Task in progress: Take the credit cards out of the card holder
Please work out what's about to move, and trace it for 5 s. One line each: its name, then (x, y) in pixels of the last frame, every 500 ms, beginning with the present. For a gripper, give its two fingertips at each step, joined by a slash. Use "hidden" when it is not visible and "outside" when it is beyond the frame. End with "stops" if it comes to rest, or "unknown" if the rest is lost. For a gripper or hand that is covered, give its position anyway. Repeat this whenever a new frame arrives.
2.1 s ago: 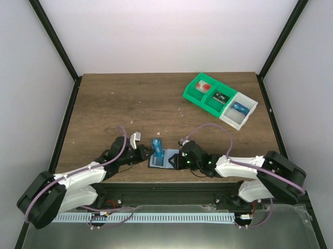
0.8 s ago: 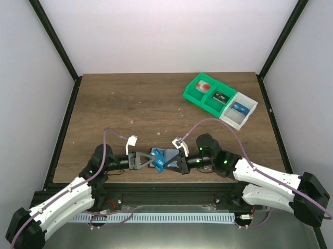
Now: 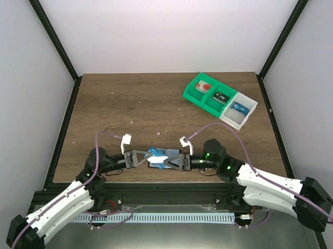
blue VIP card: (157, 158) (154, 145) (153, 142) (154, 137) (162, 124) (181, 110) (220, 105) (238, 104) (239, 107) stops
robot's left gripper: (152, 154)/(152, 154) (148, 141)/(148, 141) (146, 140)/(146, 140) (144, 137)/(144, 137) (143, 137)/(143, 136) (142, 133)/(150, 132) (143, 137)/(155, 140) (142, 140)/(154, 144) stops
robot's right gripper: (164, 159)/(167, 159) (162, 150)/(163, 151) (159, 144)/(160, 145) (157, 143)/(157, 144) (157, 140)/(157, 140) (186, 111)/(186, 111) (227, 105)/(227, 105) (239, 108)/(239, 108) (246, 107)/(246, 107) (245, 106)/(245, 106) (241, 106)/(241, 106)

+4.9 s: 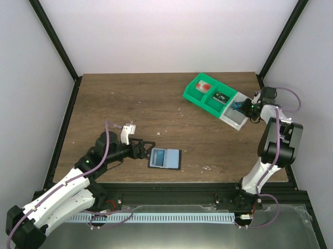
robot's left gripper: (142, 140)/(155, 143) (142, 140)/(154, 143) (142, 141)/(155, 144) (143, 142)/(157, 144) (147, 142)/(160, 144) (149, 150)/(160, 151) (154, 154)/(157, 154) (155, 159)/(156, 159) (155, 162)/(157, 161) (155, 157)/(159, 156) (152, 156)/(156, 155)
robot's right gripper: (242, 106)/(242, 106) (242, 104)/(242, 104) (244, 104)/(244, 105) (247, 100)/(248, 102) (248, 95)/(252, 99) (226, 98)/(231, 102) (191, 126)/(196, 128) (166, 150)/(171, 151) (167, 158)/(171, 158) (170, 153)/(175, 153) (169, 152)/(173, 152)

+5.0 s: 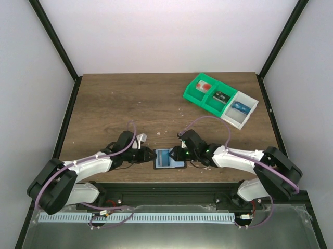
blue VIP card: (164, 158) (164, 158) (164, 158) (164, 158) (164, 158) (164, 158) (165, 157) (167, 157) (171, 152) (172, 146) (164, 143)
robot's left gripper: (153, 156)/(156, 155) (162, 157)/(162, 157) (159, 160)/(159, 160) (159, 161)/(159, 161) (159, 161)/(159, 161) (160, 161)/(160, 161) (160, 161)/(160, 161) (160, 161)/(160, 161) (160, 161)/(160, 161) (156, 148)/(165, 145) (151, 147)/(156, 140)
robot's right gripper: (169, 152)/(172, 152) (165, 153)/(168, 153) (166, 155)/(169, 155) (166, 156)/(169, 156) (166, 157)/(168, 157) (168, 158)/(168, 158) (169, 157)/(169, 157) (171, 157)/(171, 157) (176, 155)/(176, 155) (177, 142)/(177, 142) (172, 144)/(172, 144)

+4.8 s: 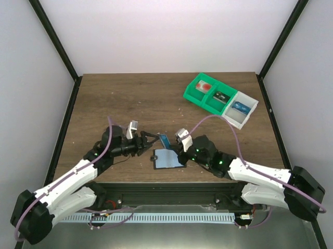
blue VIP card: (165, 142) (164, 144) (162, 146) (160, 145) (158, 143) (159, 145) (159, 146) (160, 145) (163, 138) (180, 117) (216, 103)
robot's left gripper: (152, 143)/(158, 137) (153, 147)/(155, 139) (156, 149)/(157, 144) (156, 147)/(156, 147) (152, 145)/(152, 145) (154, 149)/(154, 149) (154, 150)/(154, 150) (154, 149)/(154, 149) (151, 147)/(155, 148) (146, 141)/(154, 144) (143, 143)/(153, 147)
robot's right gripper: (170, 142)/(170, 142) (170, 143)/(170, 143) (167, 148)/(167, 148) (165, 153)/(169, 145) (160, 141)/(168, 134) (170, 138)/(174, 136) (170, 146)/(172, 145) (169, 145)/(170, 145) (172, 138)/(172, 138) (187, 117)/(187, 117) (226, 99)/(226, 99)

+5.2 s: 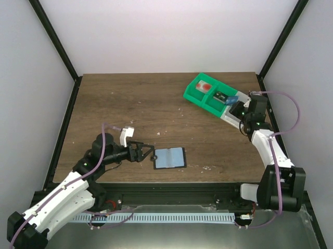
blue VIP card: (232, 101) (242, 104) (240, 105) (240, 104) (240, 104) (241, 105) stops
robot's left gripper: (143, 143)/(154, 147) (142, 143)/(152, 146) (141, 142)/(152, 146) (141, 142)/(152, 146) (141, 144)/(152, 146) (141, 144)/(152, 146) (141, 145)/(152, 146) (140, 145)/(152, 147) (144, 148)/(153, 149) (152, 153)/(158, 152) (157, 156)/(164, 154)
robot's right gripper: (235, 101)/(235, 101) (247, 104)/(247, 104) (243, 104)/(243, 104) (243, 101)/(243, 101) (244, 102)/(244, 102) (245, 101)/(246, 102) (246, 99)/(248, 101) (248, 91)/(252, 96) (229, 93)/(234, 97) (196, 130)/(201, 132) (176, 153)/(181, 154)

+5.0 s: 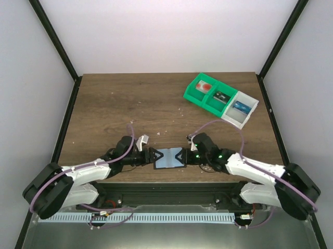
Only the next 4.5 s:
robot's left gripper: (157, 156)/(163, 154) (150, 157)/(157, 153) (154, 162)/(160, 157) (156, 161)/(163, 156) (155, 159)/(163, 154) (159, 159)/(166, 154) (163, 156)/(166, 154) (164, 156)/(164, 156) (162, 155)/(162, 155) (168, 158)/(170, 157)
robot's right gripper: (175, 154)/(180, 155) (161, 155)/(165, 155) (164, 157)/(167, 157) (166, 158)/(168, 159) (167, 160)/(169, 160) (168, 161)/(170, 161) (168, 160)/(170, 160) (170, 157)/(173, 157) (175, 156)/(179, 156) (183, 153)/(187, 153)

